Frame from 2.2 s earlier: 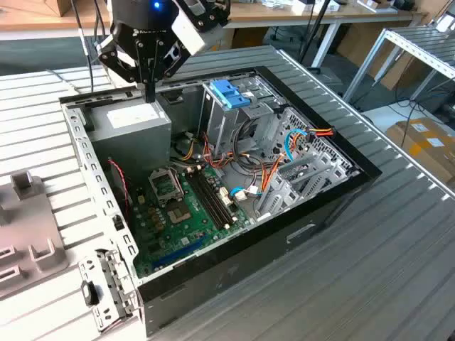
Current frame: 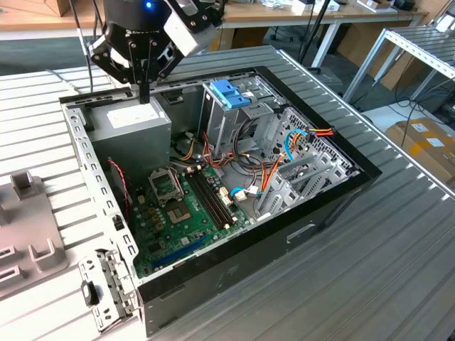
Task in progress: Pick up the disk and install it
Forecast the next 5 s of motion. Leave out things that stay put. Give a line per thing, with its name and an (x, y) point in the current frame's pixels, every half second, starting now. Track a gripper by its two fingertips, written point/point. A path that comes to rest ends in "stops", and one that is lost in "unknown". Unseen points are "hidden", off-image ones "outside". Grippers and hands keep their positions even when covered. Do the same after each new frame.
gripper: (144, 104)/(144, 104) (143, 104)/(143, 104) (142, 104)/(141, 104) (141, 104)/(141, 104) (140, 104)/(140, 104) (140, 105)/(139, 105) (139, 105)/(139, 105) (138, 105)/(138, 105) stops

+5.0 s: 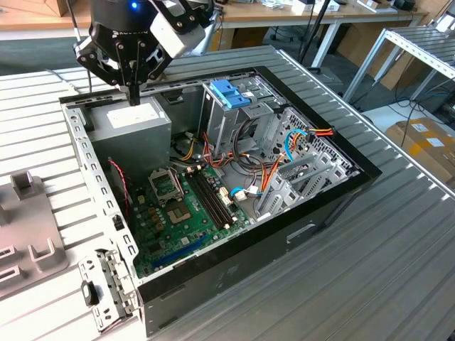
gripper: (135, 106)/(135, 106) (134, 106)/(134, 106) (133, 106)/(133, 106) (132, 106)/(132, 106) (131, 106)/(131, 106) (130, 106)/(130, 107) (129, 107)/(128, 107) (128, 107)/(127, 107) (126, 107)/(126, 107) stops

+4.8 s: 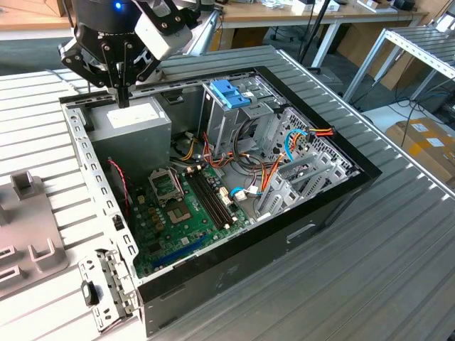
gripper: (124, 108)/(124, 108) (123, 108)/(123, 108) (122, 108)/(121, 108) (121, 109)/(120, 109) (119, 109)/(119, 109) (117, 109)/(117, 109) (116, 109)/(116, 110) (115, 110)/(115, 110) (114, 110)/(113, 110) stops

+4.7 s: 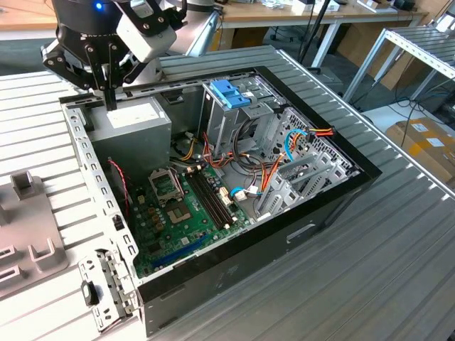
gripper: (112, 110)/(112, 110) (111, 111)/(110, 111) (109, 111)/(109, 111) (107, 111)/(107, 111) (106, 112)/(106, 112) (105, 112)/(104, 112) (103, 112)/(102, 112) (101, 113)/(101, 113) (100, 113)/(99, 113) stops

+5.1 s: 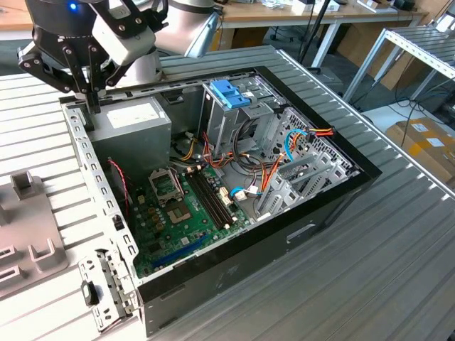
gripper: (96, 114)/(96, 114) (94, 114)/(94, 114) (93, 114)/(92, 114) (91, 115)/(91, 115) (88, 115)/(88, 115) (86, 116)/(86, 116) (84, 116)/(84, 116) (82, 117)/(81, 117) (80, 117)/(79, 117) (78, 117)/(77, 118) (76, 118)/(76, 118)

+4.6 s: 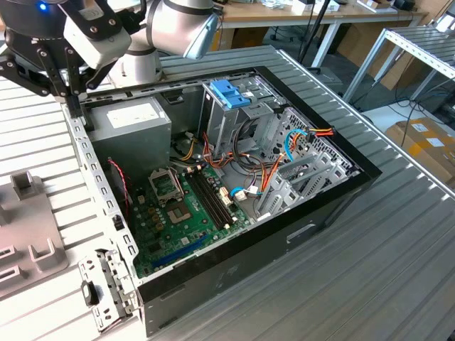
gripper: (77, 118)/(77, 118) (76, 118)/(75, 118) (74, 118)/(73, 118) (72, 119)/(72, 119) (70, 119)/(70, 119) (68, 120)/(67, 120) (65, 120)/(65, 120) (63, 121)/(63, 121) (62, 121)/(61, 121) (60, 121)/(59, 121) (57, 122)/(56, 122)

